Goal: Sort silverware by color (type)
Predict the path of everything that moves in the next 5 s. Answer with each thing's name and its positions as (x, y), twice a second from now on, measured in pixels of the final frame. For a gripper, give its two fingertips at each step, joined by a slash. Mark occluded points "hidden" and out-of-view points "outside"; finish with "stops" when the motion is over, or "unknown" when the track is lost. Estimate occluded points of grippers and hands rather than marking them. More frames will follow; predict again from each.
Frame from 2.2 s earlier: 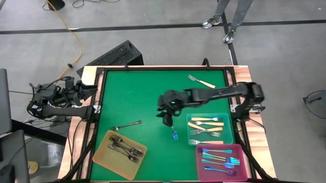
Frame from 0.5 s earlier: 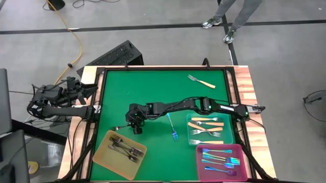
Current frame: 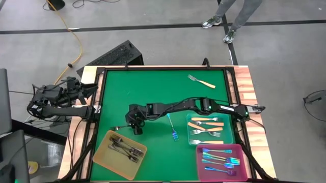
dark silver fork: (126, 126) (126, 126) (126, 126) (126, 127) (127, 126) (128, 124) (130, 122) (130, 122) (131, 121) (131, 120) (129, 115)
robot's right gripper: (127, 126)/(126, 121) (127, 126)/(126, 120) (128, 127)/(128, 121) (129, 130)/(128, 125) (130, 128)/(130, 123) (133, 125)/(134, 125) (132, 123)/(132, 123) (127, 122)/(128, 119) (126, 123)/(128, 116) (129, 124)/(131, 117) (134, 119)/(134, 119)

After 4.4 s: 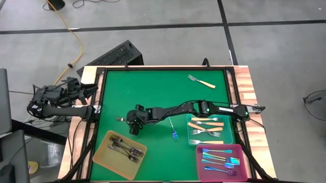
dark silver fork: (131, 121) (130, 116) (129, 112) (127, 107) (121, 121) (117, 136) (115, 149) (119, 150) (122, 150) (123, 150) (125, 149)
robot's right gripper: (128, 124)/(130, 118) (133, 120)/(134, 118) (134, 118)/(134, 117) (127, 108)/(127, 107) (118, 117)/(118, 117) (116, 138)/(116, 138) (114, 151)/(114, 151) (120, 151)/(120, 150) (123, 151)/(123, 150) (122, 152)/(123, 148) (116, 146)/(117, 141)

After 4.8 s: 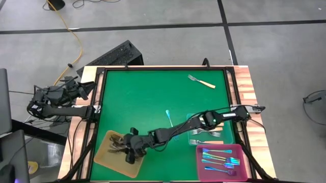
robot's left gripper: (94, 83)/(96, 84) (95, 83)/(97, 85) (94, 83)/(96, 84) (94, 83)/(96, 84) (94, 83)/(96, 84) (90, 78)/(92, 78) stops
robot's right gripper: (119, 151)/(121, 145) (125, 129)/(127, 123) (152, 104)/(154, 99) (175, 84)/(177, 80) (197, 57)/(200, 53) (209, 52)/(212, 49) (204, 72)/(206, 69) (203, 82)/(207, 78) (207, 88)/(211, 82) (211, 88)/(214, 84) (214, 85)/(214, 85)

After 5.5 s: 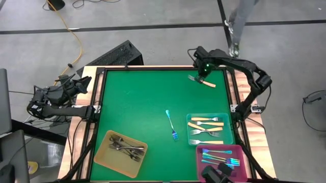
robot's right gripper: (203, 77)/(203, 76) (200, 86)/(203, 81) (205, 87)/(207, 83) (194, 85)/(194, 85) (190, 71)/(190, 71) (194, 71)/(194, 71) (191, 67)/(191, 67) (215, 80)/(215, 80) (217, 84)/(217, 84) (204, 91)/(204, 91) (217, 83)/(217, 83)

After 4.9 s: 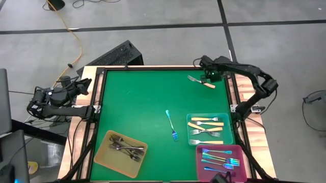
wooden-handled fork: (202, 82) (199, 82) (197, 83) (195, 83) (194, 84) (194, 84) (192, 84) (179, 86) (169, 90) (168, 104) (183, 112)
robot's right gripper: (215, 81)/(215, 81) (216, 88)/(216, 88) (195, 87)/(195, 87) (197, 89)/(201, 86) (197, 92)/(203, 87) (198, 94)/(204, 90) (199, 94)/(202, 92) (193, 95)/(195, 94) (180, 99)/(181, 97) (179, 109)/(179, 106) (191, 113)/(192, 110)

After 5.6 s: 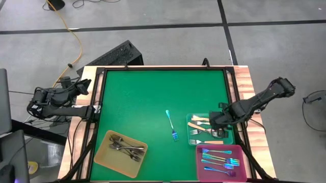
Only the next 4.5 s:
wooden-handled fork: (206, 119) (209, 128) (209, 135) stops
robot's right gripper: (217, 123)/(217, 120) (224, 131)/(223, 128) (221, 135)/(221, 133) (222, 139)/(221, 134) (223, 143)/(222, 135) (220, 140)/(219, 133) (197, 128)/(200, 121) (169, 117)/(172, 113) (165, 119)/(168, 115) (170, 125)/(176, 120)

